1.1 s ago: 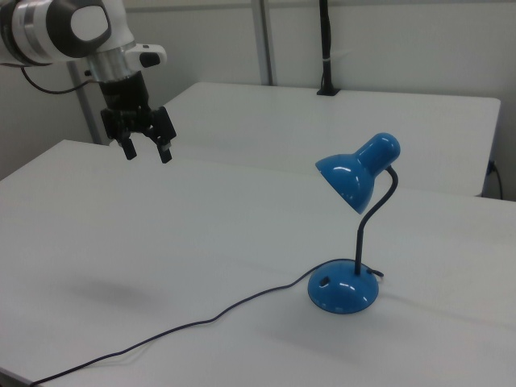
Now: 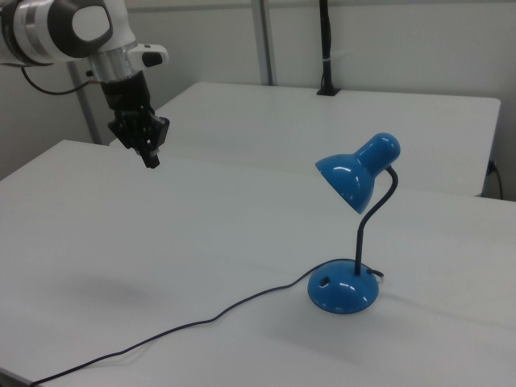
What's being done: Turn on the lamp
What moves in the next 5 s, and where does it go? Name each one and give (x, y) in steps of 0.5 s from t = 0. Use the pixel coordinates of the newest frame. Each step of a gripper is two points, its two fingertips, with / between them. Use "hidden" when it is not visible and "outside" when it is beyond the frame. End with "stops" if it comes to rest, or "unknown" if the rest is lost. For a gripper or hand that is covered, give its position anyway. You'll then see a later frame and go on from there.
gripper: (158, 167)/(151, 166) (174, 171)/(174, 171) (223, 205)/(223, 204) (279, 259)/(278, 258) (314, 275)/(314, 274) (324, 275)/(324, 275) (329, 275)/(329, 274) (325, 267)/(325, 267) (234, 223)/(234, 223) (174, 180)/(170, 180) (162, 170)/(139, 169)

